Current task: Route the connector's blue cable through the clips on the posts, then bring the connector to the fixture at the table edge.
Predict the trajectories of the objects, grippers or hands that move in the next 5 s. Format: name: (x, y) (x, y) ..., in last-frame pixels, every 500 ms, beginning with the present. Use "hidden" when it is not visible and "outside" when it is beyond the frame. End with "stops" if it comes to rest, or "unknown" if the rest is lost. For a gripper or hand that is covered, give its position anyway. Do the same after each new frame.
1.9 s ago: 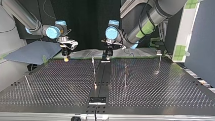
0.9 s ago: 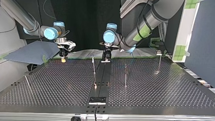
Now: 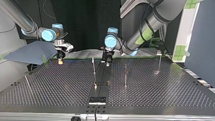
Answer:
robot's left gripper: (108, 65) (108, 66) (103, 63) (101, 59) (99, 59) (97, 56) stops

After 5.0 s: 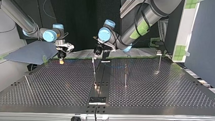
blue cable: (107, 65) (107, 65) (107, 65) (107, 65) (107, 65) (107, 65) (107, 65) (106, 65) (105, 64) (104, 63) (103, 62)
small dark connector: (63, 61) (63, 61) (63, 61) (63, 61) (63, 61) (64, 61) (64, 61) (62, 61) (61, 62) (58, 63) (56, 64)
robot's left gripper: (95, 56) (95, 56) (99, 56) (99, 52) (101, 52) (104, 51) (107, 47) (111, 40) (116, 32) (120, 25) (122, 25)
robot's right gripper: (63, 61) (63, 61) (63, 61) (63, 61) (63, 61) (63, 61) (63, 61) (63, 61) (61, 61) (57, 64) (55, 64)

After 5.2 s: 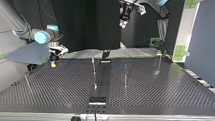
blue cable: (103, 62) (100, 61) (96, 59) (93, 59) (90, 58) stops
small dark connector: (56, 64) (48, 66) (38, 67) (32, 66) (25, 65) (24, 65) (26, 66) (28, 67) (28, 68) (28, 69) (28, 70)
robot's left gripper: (122, 26) (122, 26) (123, 26) (124, 26) (125, 26) (125, 26) (126, 26) stops
robot's right gripper: (55, 64) (47, 66) (37, 68) (28, 67) (23, 65) (22, 65) (25, 67) (27, 68) (26, 68) (26, 70) (27, 70)

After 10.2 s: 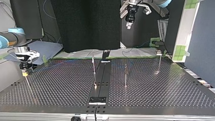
robot's right gripper: (28, 73) (28, 72) (27, 73) (28, 73) (27, 73) (27, 73) (25, 72) (23, 71) (20, 69) (17, 65) (18, 65)

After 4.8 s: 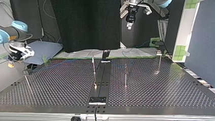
robot's left gripper: (129, 27) (129, 27) (129, 28) (131, 30) (131, 31) (129, 31) (128, 31) (129, 32) (130, 32) (131, 33) (134, 32)
robot's right gripper: (15, 64) (25, 63) (36, 62) (48, 62) (62, 59) (76, 51) (74, 49) (79, 46) (85, 42) (91, 37) (90, 37)

